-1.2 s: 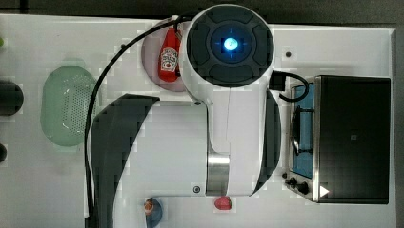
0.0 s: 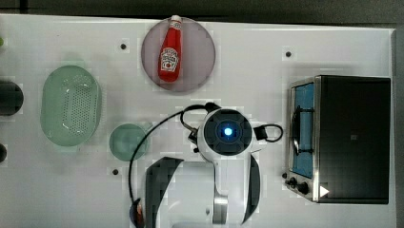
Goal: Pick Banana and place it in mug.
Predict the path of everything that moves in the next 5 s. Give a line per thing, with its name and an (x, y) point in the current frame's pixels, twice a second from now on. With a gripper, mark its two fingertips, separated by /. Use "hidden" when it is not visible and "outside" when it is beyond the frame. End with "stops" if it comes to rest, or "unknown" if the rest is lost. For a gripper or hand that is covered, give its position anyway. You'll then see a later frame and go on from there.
peeled yellow banana: hidden hidden (206, 139) hidden hidden (213, 128) hidden hidden hidden hidden (132, 141)
gripper: (223, 159)/(197, 145) (223, 151)/(197, 144) (223, 137)/(197, 133) (212, 147)/(197, 145) (210, 140)/(199, 138) (217, 142)/(205, 140) (199, 142)/(183, 138) (133, 161)/(118, 155) (105, 153)/(91, 146) (117, 150)/(105, 143) (125, 147)/(101, 132)

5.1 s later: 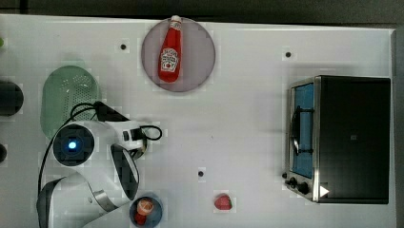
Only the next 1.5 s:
gripper: (126, 146)/(101, 130) (142, 142)/(116, 121) (214, 147)/(193, 110) (252, 167)/(234, 125)

